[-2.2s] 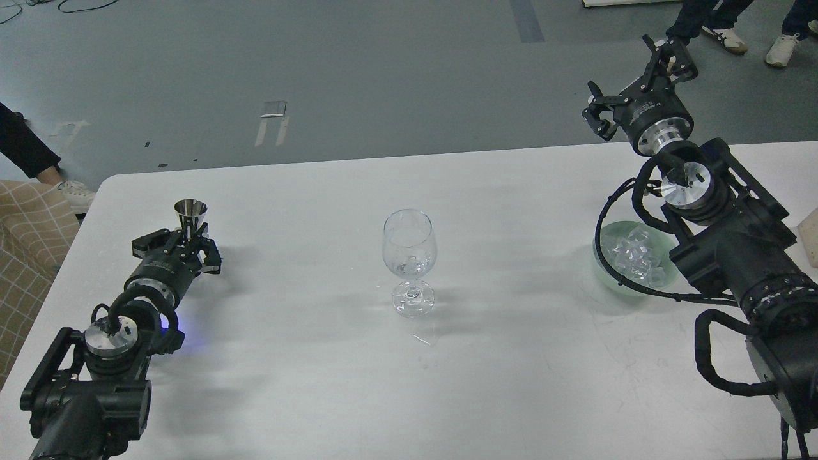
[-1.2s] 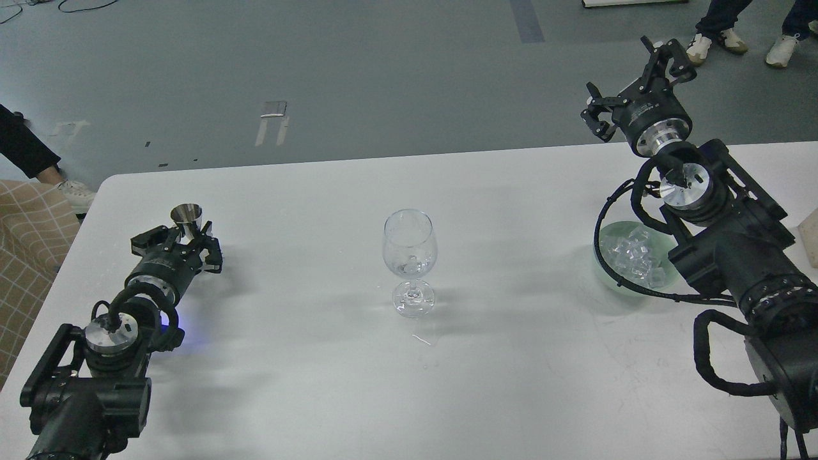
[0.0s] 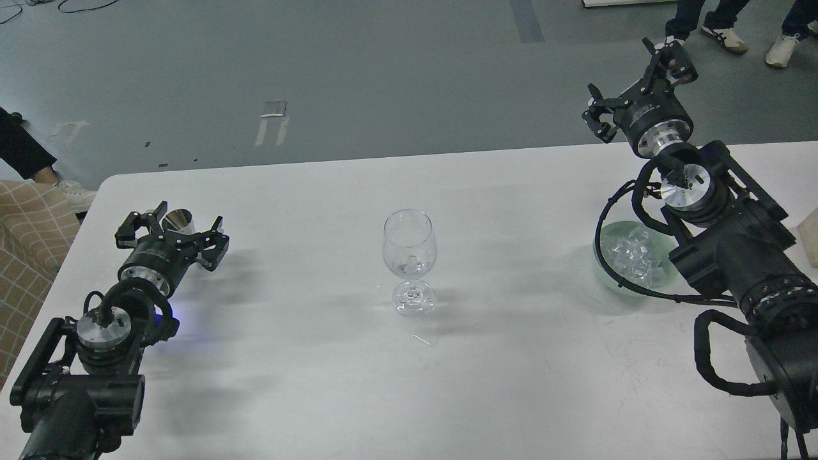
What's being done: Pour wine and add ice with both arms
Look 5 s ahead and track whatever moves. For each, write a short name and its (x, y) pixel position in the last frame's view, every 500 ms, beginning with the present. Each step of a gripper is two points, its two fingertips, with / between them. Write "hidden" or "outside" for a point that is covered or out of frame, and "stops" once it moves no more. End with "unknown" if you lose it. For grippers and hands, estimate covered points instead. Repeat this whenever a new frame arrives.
robot's left gripper: (166, 205)/(217, 218) (148, 181)/(202, 197) (133, 142)/(193, 164) (95, 74)/(165, 105) outside/(175, 48) (170, 10)/(218, 64) (159, 22)/(208, 72) (163, 25)/(216, 73) (165, 31)/(218, 78) (169, 32)/(221, 79) (174, 39)/(226, 85)
robot's right gripper: (644, 45)/(593, 86) (643, 45)/(593, 86) (645, 45)/(595, 87) (643, 33)/(591, 75) (652, 27)/(599, 70) (685, 2)/(628, 50) (667, 8)/(620, 62) outside/(644, 58) (629, 17)/(652, 57) (612, 113)/(655, 119) (624, 203)/(668, 194)

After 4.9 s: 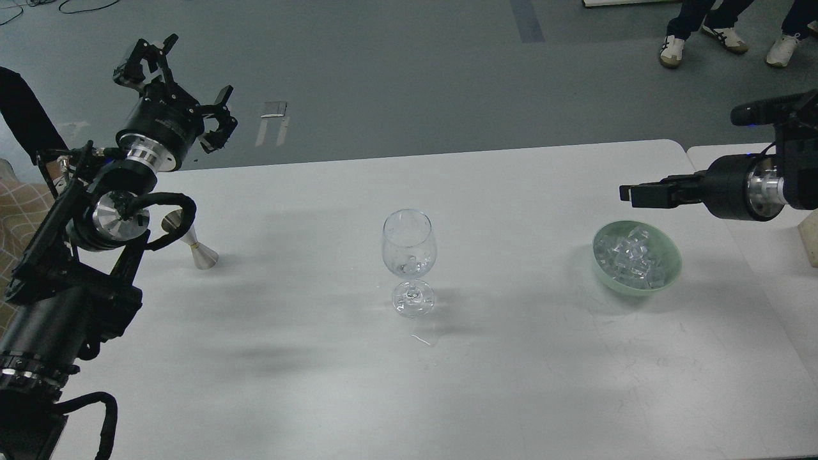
clear ice cube: (629, 254) (629, 254) (629, 254) (629, 254) (629, 254) (629, 254) (627, 240) (624, 217) (622, 193) (548, 159) (458, 164)
robot's left gripper: (174, 38)/(225, 85) (176, 47)/(227, 92) (175, 51)/(226, 95) (175, 57)/(226, 101) stops
robot's right gripper: (623, 197)/(667, 189) (631, 235)/(678, 226) (621, 250)/(664, 242) (628, 258)/(657, 251) (625, 259)/(650, 253) (625, 257)/(644, 252) (635, 256)/(635, 256) (631, 255)/(631, 255) (624, 202)/(624, 202) (545, 161)/(545, 161) (444, 168)/(444, 168)

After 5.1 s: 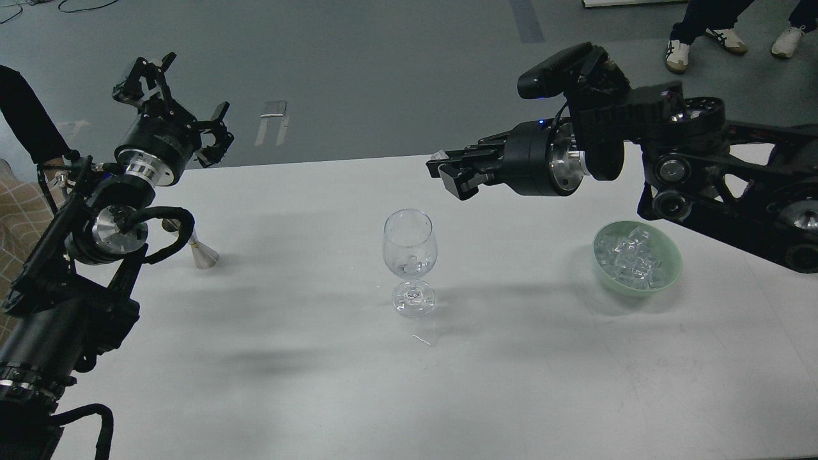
clear ice cube: (444, 166) (403, 180) (400, 202) (403, 206) (406, 212) (409, 217) (410, 219) (410, 223) (410, 255) (410, 262) (410, 262)
robot's right gripper: (431, 170)/(431, 170) (397, 184)/(397, 184) (395, 204)/(395, 204) (399, 210)/(399, 210) (402, 216)/(402, 216) (402, 223)/(406, 219) (401, 227)/(412, 219) (400, 228)/(414, 218) (397, 228)/(418, 212) (378, 120)/(429, 102) outside

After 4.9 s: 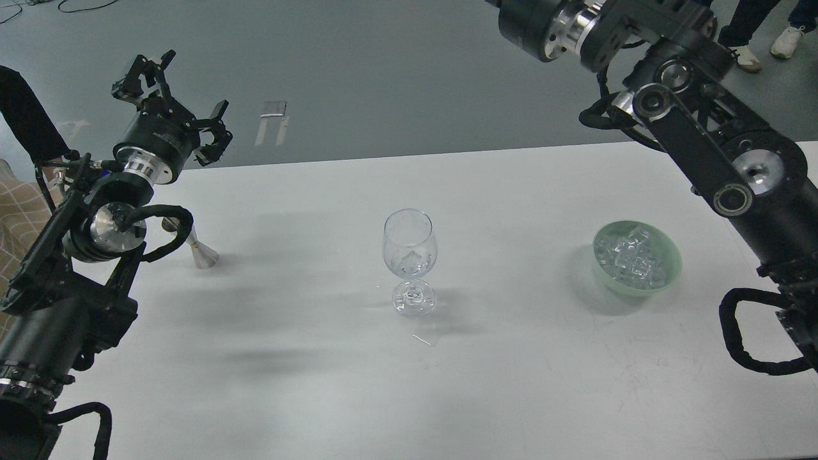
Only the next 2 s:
robot's left gripper: (171, 54)/(221, 99) (162, 52)/(213, 97) (158, 41)/(210, 86) (165, 31)/(218, 75) (206, 14)/(251, 62)
robot's right gripper: outside outside outside outside outside/(583, 5)

